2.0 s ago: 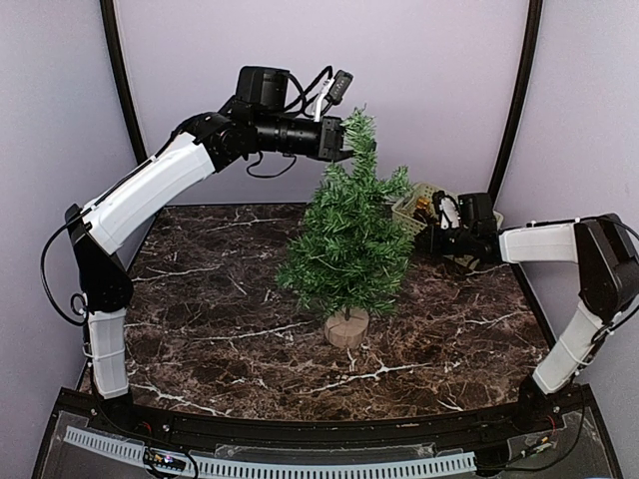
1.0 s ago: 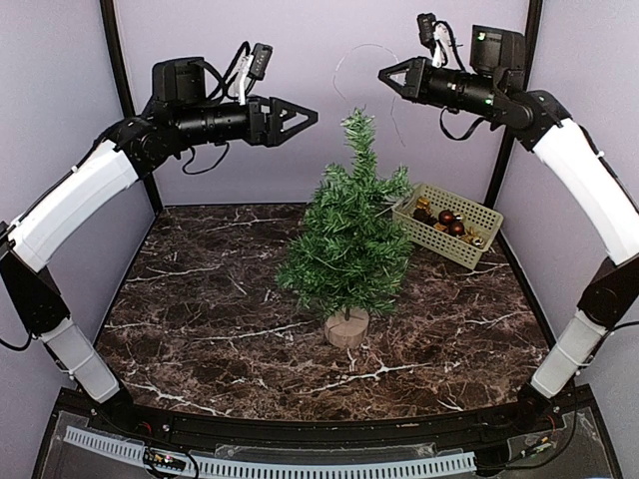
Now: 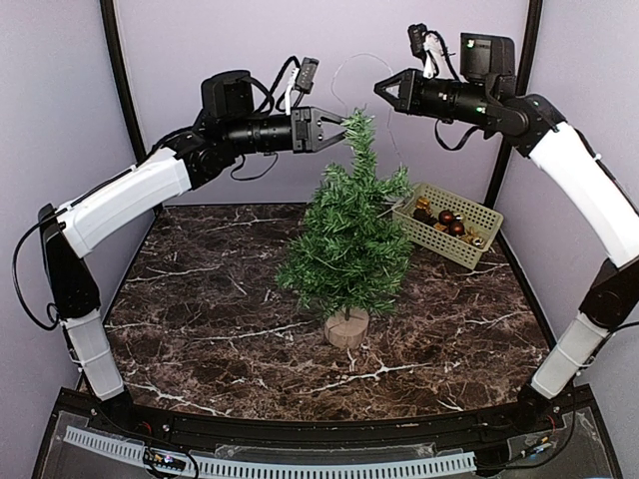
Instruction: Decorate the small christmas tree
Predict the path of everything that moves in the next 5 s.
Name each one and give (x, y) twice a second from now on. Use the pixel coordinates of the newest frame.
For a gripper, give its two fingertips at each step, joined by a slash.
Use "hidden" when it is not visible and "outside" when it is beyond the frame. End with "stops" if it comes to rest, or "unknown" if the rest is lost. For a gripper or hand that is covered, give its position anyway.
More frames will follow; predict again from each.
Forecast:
thin wire string lights: (356, 170) (365, 163) (367, 166) (358, 187) (346, 210) (342, 222) (343, 227) stops
robot's left gripper: (356, 130)/(357, 130) (360, 129)/(360, 129) (334, 112)/(334, 112) (297, 118)/(297, 118) (289, 150)/(289, 151) (288, 170)/(289, 170) (279, 186)/(288, 193) (260, 197)/(270, 208) (288, 222)/(300, 236) (284, 241)/(307, 255) (287, 244)/(310, 257)
robot's right gripper: (376, 89)/(376, 89) (397, 79)/(397, 79) (404, 92)/(404, 92) (386, 140)/(386, 140) (376, 210)/(376, 210) (368, 275)/(368, 275) (387, 272)/(387, 272) (388, 288)/(388, 288) (386, 281)/(386, 281) (389, 293)/(389, 293) (381, 329)/(381, 329)

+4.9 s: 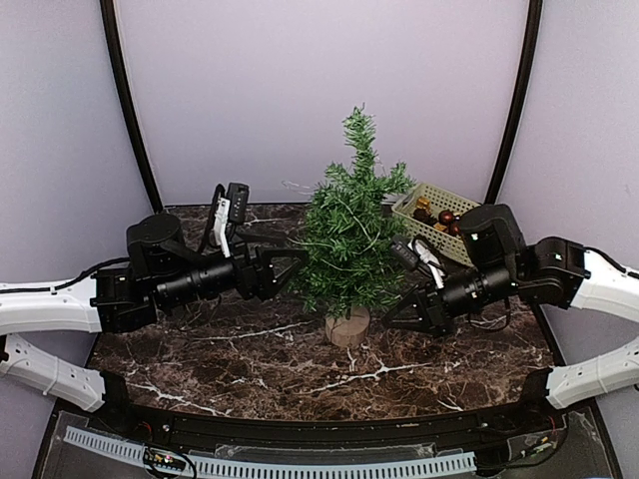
small green christmas tree: (348, 239) (348, 239) (348, 239) (348, 239) (348, 239) (348, 239) (348, 239) (349, 239) (350, 238) (344, 239) (319, 245)
thin wire string lights: (343, 231) (343, 231) (345, 231) (346, 231) (346, 231) (346, 231) (346, 232) (346, 232) (346, 232) (342, 233) (319, 237)
robot's left gripper: (284, 243)/(307, 256) (291, 209)/(314, 213) (309, 246)/(328, 250) (306, 273)/(331, 279) (281, 271)/(309, 277) (259, 263)/(286, 268) (258, 272)/(286, 279) (308, 302)/(332, 310) (327, 316)/(341, 320) (315, 308)/(316, 308) (262, 281)/(262, 281)
robot's right gripper: (384, 323)/(384, 323) (382, 320)/(382, 320) (408, 276)/(408, 276) (410, 264)/(410, 264) (395, 269)/(395, 269) (401, 280)/(420, 265) (426, 285)/(455, 276) (436, 281)/(457, 294) (431, 277)/(448, 289) (430, 278)/(446, 289) (416, 299)/(430, 307)

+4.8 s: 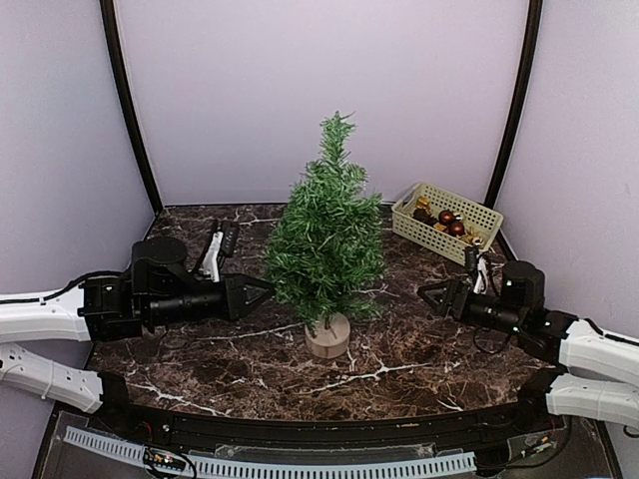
small green christmas tree: (326, 243) (303, 248) stops
thin wire string lights: (326, 237) (305, 237) stops
robot's left gripper: (274, 288)/(274, 288) (251, 277)/(259, 279) (231, 281)/(245, 281) (229, 285)/(244, 286) (239, 298)/(253, 305) (255, 312)/(269, 321) (253, 303)/(259, 307) (258, 305)/(259, 305) (257, 304)/(258, 305) (233, 301)/(243, 305) (184, 271)/(216, 269)
robot's right gripper: (420, 291)/(436, 299) (407, 315)/(414, 322) (382, 320)/(391, 324) (367, 310)/(374, 312) (375, 298)/(375, 298) (368, 260)/(368, 260) (358, 258)/(358, 258) (351, 251)/(351, 251) (347, 259)/(351, 259) (373, 233)/(394, 232) (405, 223)/(435, 227)

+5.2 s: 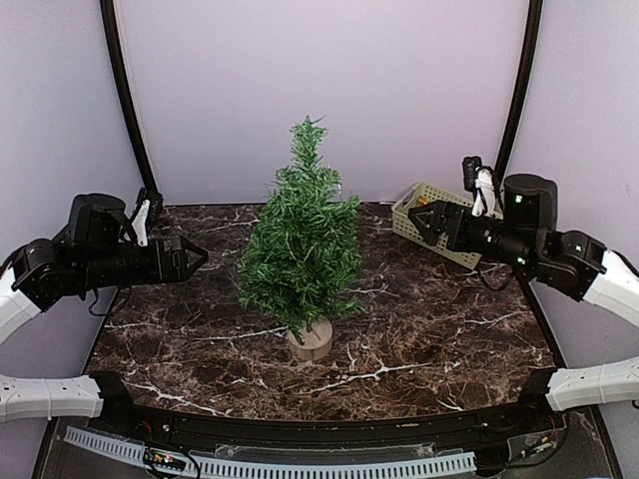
dark red ball ornament: hidden (456, 229) (455, 228) (454, 228) (454, 228) (465, 193) (464, 181) (450, 208) (430, 232) (399, 201) (369, 183)
robot's left gripper: (174, 261)/(208, 256) (168, 244)/(198, 237) (152, 234)/(184, 236) (156, 238)/(186, 240) (158, 237)/(188, 239) (160, 236)/(189, 238) (174, 226)/(200, 232) (206, 261)/(224, 272) (212, 270)/(229, 281) (211, 274)/(229, 286) (206, 275)/(226, 288)
robot's right gripper: (411, 212)/(445, 218) (447, 206)/(481, 215) (450, 212)/(474, 218) (448, 226)/(469, 229) (448, 225)/(462, 228) (460, 188)/(474, 191) (457, 170)/(471, 174) (435, 200)/(447, 204) (407, 230)/(417, 234) (384, 180)/(390, 185) (348, 168)/(357, 170)

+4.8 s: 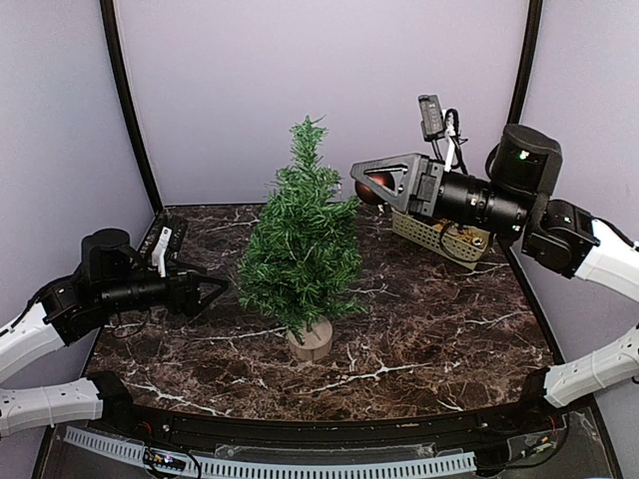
dark red ball ornament: (374, 186) (358, 177) (356, 166) (349, 167) (346, 171) (343, 175) (345, 179) (362, 175) (401, 174) (422, 190) (407, 241)
robot's left gripper: (207, 273)/(227, 285) (203, 273)/(224, 287) (205, 275)/(226, 289) (205, 275)/(226, 290) (205, 275)/(226, 290) (205, 275)/(226, 290) (205, 275)/(226, 290) (218, 230)/(232, 242) (249, 213)/(256, 227) (296, 303)/(306, 335) (355, 335)/(381, 375)
robot's right gripper: (354, 170)/(362, 173) (337, 161)/(349, 164) (337, 148)/(349, 153) (330, 150)/(343, 154) (328, 155)/(340, 160) (323, 159)/(335, 165) (326, 166)/(338, 171) (339, 157)/(351, 162) (379, 126)/(387, 133) (411, 193)/(415, 198) (392, 247)/(395, 250)

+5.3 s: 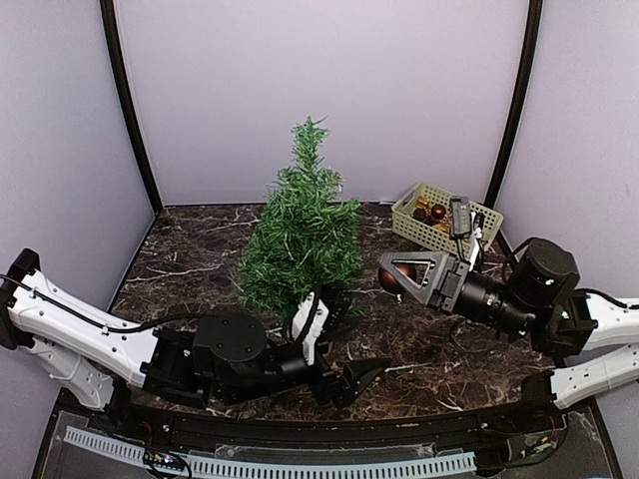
dark red ball ornament: (397, 275) (398, 272) (399, 271) (399, 275) (383, 293) (375, 299) (375, 284) (365, 264) (351, 254) (345, 247) (343, 241)
robot's left gripper: (358, 320)/(389, 357) (380, 310)/(401, 333) (394, 310)/(405, 321) (402, 324)/(402, 324) (382, 346)/(382, 346) (363, 348)/(364, 348) (363, 330)/(363, 330) (358, 322)/(359, 322) (334, 306)/(334, 306) (330, 298)/(331, 298) (331, 297)/(331, 297)
robot's right gripper: (382, 258)/(385, 261) (384, 254)/(386, 257) (384, 252)/(386, 255) (382, 256)/(386, 260) (366, 279)/(374, 281) (360, 285)/(370, 287) (363, 260)/(373, 265) (352, 249)/(362, 254) (331, 233)/(341, 239) (330, 227)/(338, 235) (332, 217)/(338, 226)

